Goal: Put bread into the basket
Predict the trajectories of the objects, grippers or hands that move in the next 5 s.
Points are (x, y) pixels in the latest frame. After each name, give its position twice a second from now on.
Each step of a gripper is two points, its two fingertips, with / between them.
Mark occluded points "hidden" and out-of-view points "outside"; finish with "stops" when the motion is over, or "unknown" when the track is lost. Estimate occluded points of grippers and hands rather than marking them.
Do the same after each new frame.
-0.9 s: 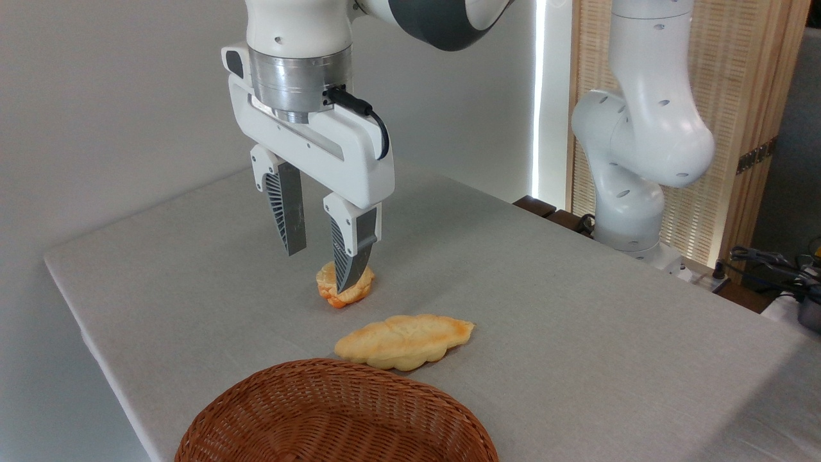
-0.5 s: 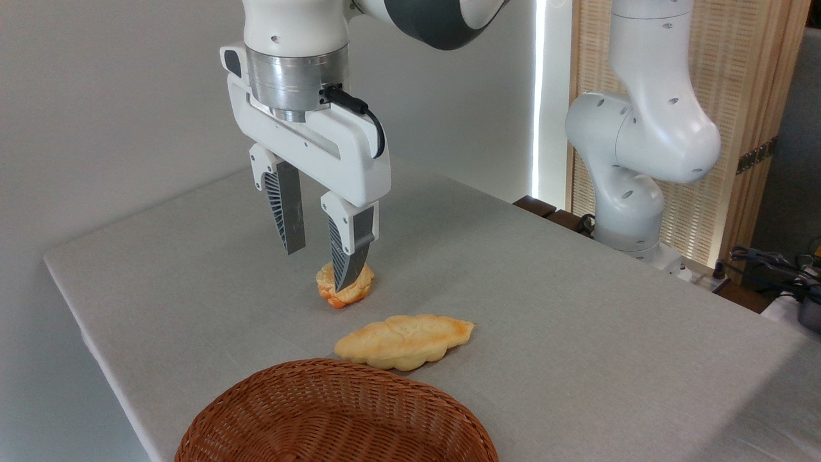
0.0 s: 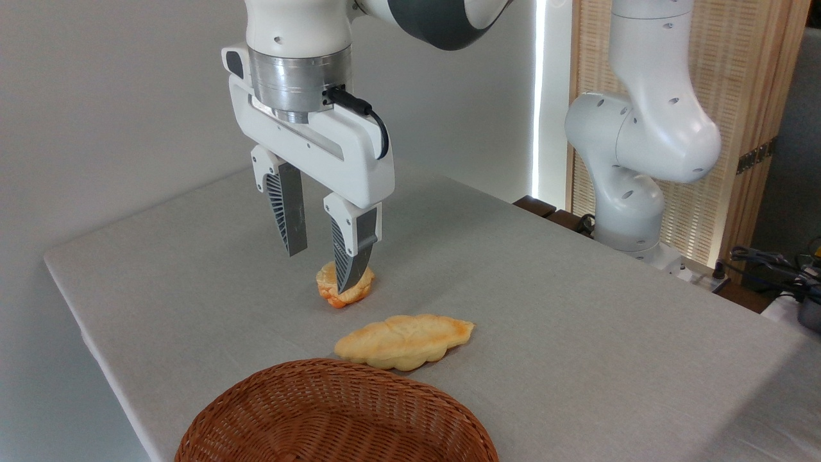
small orange-topped bread: (345, 284) (345, 284) (345, 284) (345, 284) (345, 283) (343, 282) (340, 284) (332, 284) (321, 282) (319, 324) (312, 377)
robot gripper: (298, 253)/(348, 290) (303, 252)/(353, 287) (305, 249)/(354, 285) (317, 247)/(356, 281) (330, 255)/(359, 286) (335, 265)/(360, 295) (333, 274)/(355, 303) (325, 274)/(344, 301) (312, 268)/(330, 294) (310, 311)/(336, 338) (305, 346)/(342, 377)

